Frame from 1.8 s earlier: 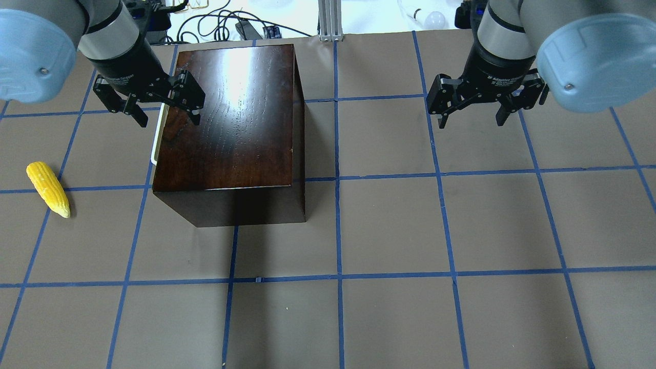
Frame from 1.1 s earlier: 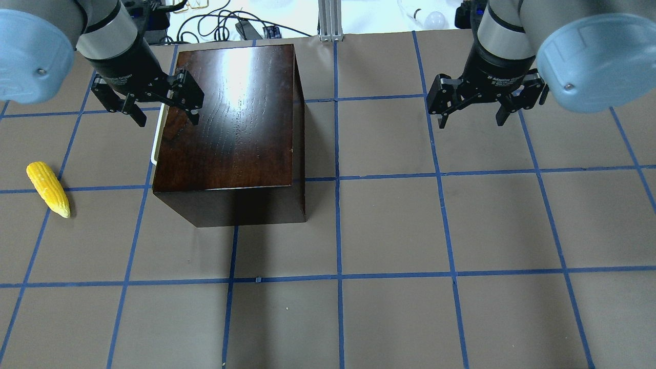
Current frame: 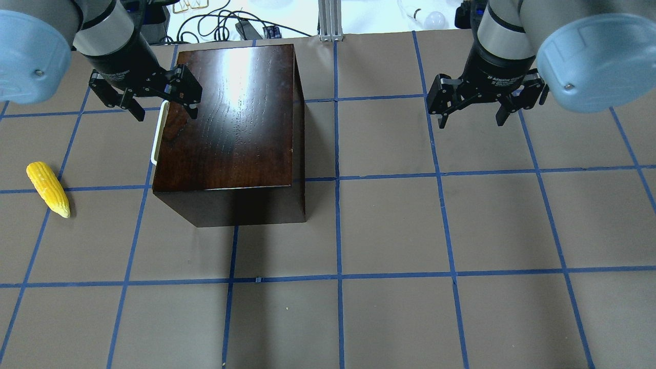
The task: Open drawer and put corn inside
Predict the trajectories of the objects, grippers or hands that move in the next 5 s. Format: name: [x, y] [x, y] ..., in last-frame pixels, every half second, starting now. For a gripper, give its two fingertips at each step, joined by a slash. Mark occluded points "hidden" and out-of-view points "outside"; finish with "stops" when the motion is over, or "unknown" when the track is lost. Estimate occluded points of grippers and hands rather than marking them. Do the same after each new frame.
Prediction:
robot's left gripper: [146, 117]/[195, 115] [148, 116]/[197, 113] [135, 113]/[184, 109] [100, 111]/[145, 104] [79, 120]/[117, 113] [103, 127]/[135, 121] [114, 133]/[144, 128] [126, 134]/[153, 129] [134, 135]/[160, 128] [138, 137]/[163, 130] [141, 138]/[166, 131]

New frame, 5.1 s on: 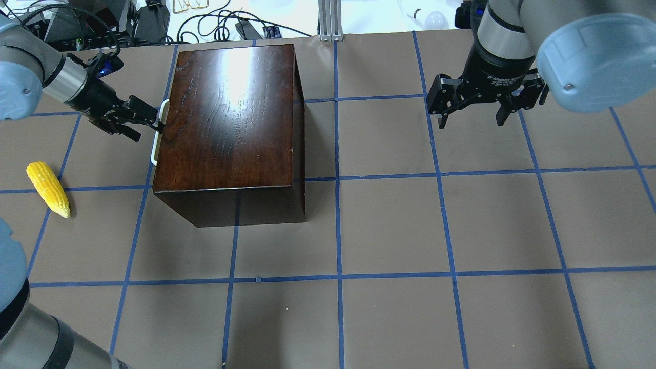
light wooden drawer with white handle: [172, 132] [170, 132] [167, 133] [160, 134] [155, 134] [147, 135] [144, 135] [138, 136] [134, 136] stops
robot's left gripper: [141, 138]/[166, 131] [140, 136]/[165, 130] [135, 136]/[160, 130] [121, 138]/[147, 132] [116, 137]/[141, 134] [105, 134]/[130, 133] [100, 131]/[126, 130] [90, 132]/[116, 131] [80, 134]/[107, 133] [66, 131]/[95, 129] [27, 141]/[60, 134]

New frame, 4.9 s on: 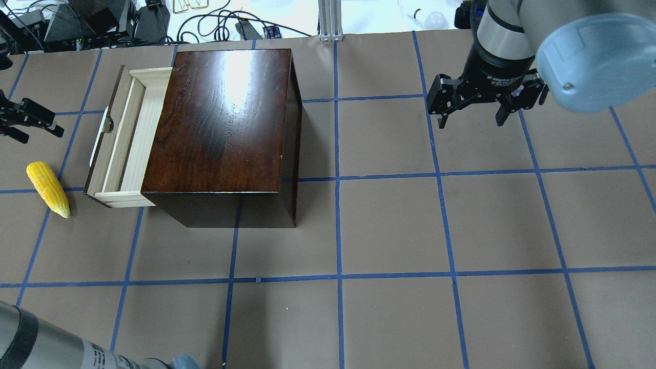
yellow corn cob: [48, 189] [48, 189] [48, 189] [48, 189] [48, 189] [48, 189] [47, 187] [33, 164] [19, 142] [18, 114] [38, 96]
robot's left gripper: [30, 139]/[62, 133] [20, 158]/[54, 143] [8, 178]/[42, 159] [9, 191]/[43, 170] [20, 196]/[53, 175] [27, 198]/[59, 178] [37, 194]/[56, 182] [38, 182]/[46, 177] [17, 150]/[27, 145] [12, 110]/[23, 107] [43, 87]/[53, 86]

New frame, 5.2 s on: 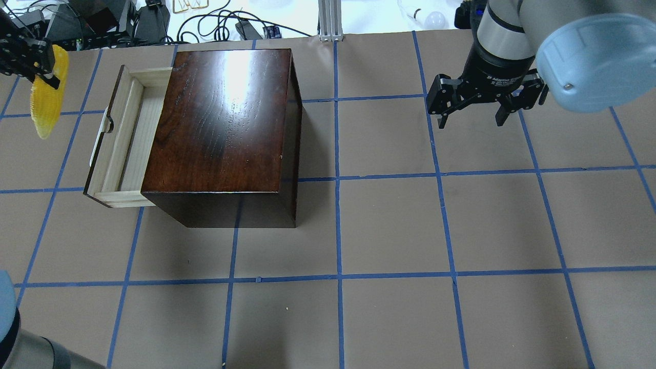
yellow corn cob: [48, 91] [98, 105] [116, 119] [129, 131] [137, 134] stops
robot's left gripper: [62, 84]/[73, 84] [98, 97]/[108, 97] [116, 115]/[125, 115] [130, 126]/[138, 126] [138, 130]/[147, 130] [129, 128]/[157, 126] [119, 111]/[154, 110] [122, 90]/[163, 92] [154, 92]/[200, 98] [162, 118]/[209, 124] [162, 122]/[210, 125]

